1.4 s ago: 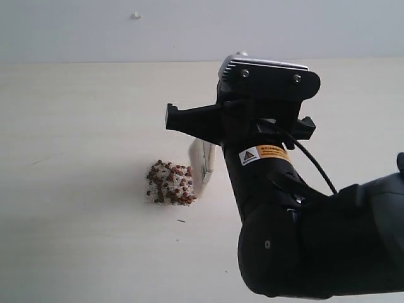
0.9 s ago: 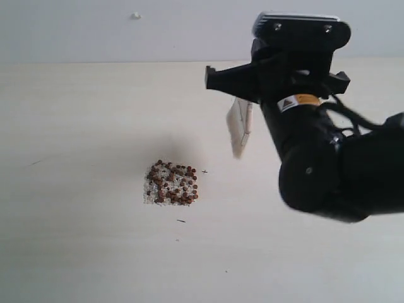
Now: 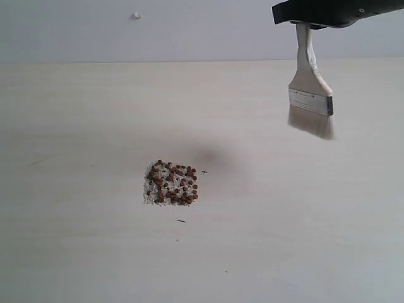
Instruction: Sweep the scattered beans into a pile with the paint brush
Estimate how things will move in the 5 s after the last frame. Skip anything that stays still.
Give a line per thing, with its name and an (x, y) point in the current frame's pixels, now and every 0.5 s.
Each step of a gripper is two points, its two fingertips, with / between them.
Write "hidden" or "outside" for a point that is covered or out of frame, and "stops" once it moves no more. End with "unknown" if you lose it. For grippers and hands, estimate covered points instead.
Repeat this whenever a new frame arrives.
wide paint brush with wooden handle: (311, 88) (287, 111) (264, 134) (248, 165) (236, 182) (235, 189) stops
robot's right gripper: (292, 14)/(300, 12) (263, 15)/(269, 14) (251, 75)/(254, 77) (226, 111)/(229, 113) (222, 125)/(226, 127) (225, 98)/(244, 106) (287, 58)/(288, 58) (392, 160)/(392, 160) outside stops

